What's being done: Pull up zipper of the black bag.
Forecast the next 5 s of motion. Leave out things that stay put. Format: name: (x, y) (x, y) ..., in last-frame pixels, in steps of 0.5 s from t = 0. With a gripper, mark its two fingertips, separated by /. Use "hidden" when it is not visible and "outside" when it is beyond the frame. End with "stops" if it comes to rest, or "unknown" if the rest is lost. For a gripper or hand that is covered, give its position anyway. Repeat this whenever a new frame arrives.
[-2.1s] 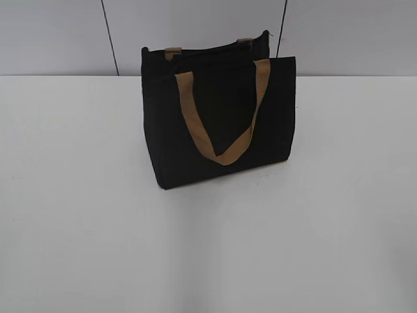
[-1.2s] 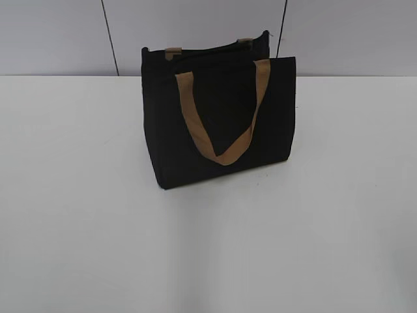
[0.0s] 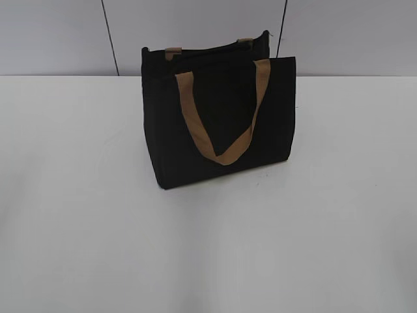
metal zipper pull with ring: hidden hidden hidden hidden hidden hidden hidden hidden (142, 98) (131, 60) (133, 50)
robot's left gripper: outside outside (30, 65)/(62, 66) (103, 120)/(127, 126) (144, 131)/(161, 139) (157, 131)/(172, 138) (168, 128)/(177, 132) (173, 134)/(174, 134) (160, 116)/(161, 117) (141, 66)/(142, 67) (129, 35)/(130, 36)

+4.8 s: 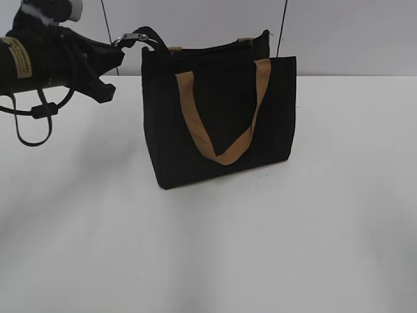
metal zipper pull with ring: (129, 40) (140, 65) (152, 72) (152, 64) (152, 57) (155, 53) (154, 52) (155, 48) (158, 41) (166, 39) (180, 42)
robot's left gripper: (133, 47)/(133, 48) (125, 25)/(125, 26) (138, 32)/(139, 33) (137, 22)/(138, 23) (138, 11)/(139, 12) (136, 7)/(137, 8) (136, 7)/(137, 8) (138, 2)/(139, 3) (137, 2)/(138, 3) (125, 23)/(126, 24) (117, 27)/(118, 27)
robot's right gripper: outside outside (405, 122)/outside (333, 93)/(351, 78) (231, 69)/(252, 57) (165, 72)/(185, 60) (154, 71)/(172, 59) (154, 73)/(168, 65) (160, 68)/(160, 68) (163, 69)/(163, 69) (188, 61)/(188, 61)

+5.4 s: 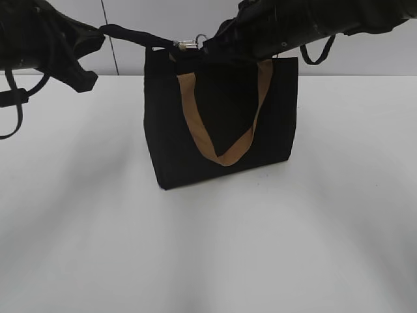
metal zipper pull with ring: (192, 44) (218, 44) (241, 41) (245, 45) (248, 50) (252, 54) stops
robot's left gripper: (114, 32)/(115, 32) (88, 27)/(89, 27) (81, 25)/(82, 26) (81, 25)/(82, 26) (88, 21)/(89, 22) (73, 15)/(96, 22) (57, 54)/(89, 53) (42, 72)/(80, 63) (1, 106)/(43, 103) outside/(11, 131) outside
robot's right gripper: (206, 55)/(206, 55) (232, 53)/(232, 53) (255, 48)/(255, 48) (270, 47)/(270, 47) (265, 47)/(272, 47) (261, 53)/(279, 50) (270, 42)/(289, 37) (292, 53)/(312, 46) (339, 113)/(362, 107) outside outside

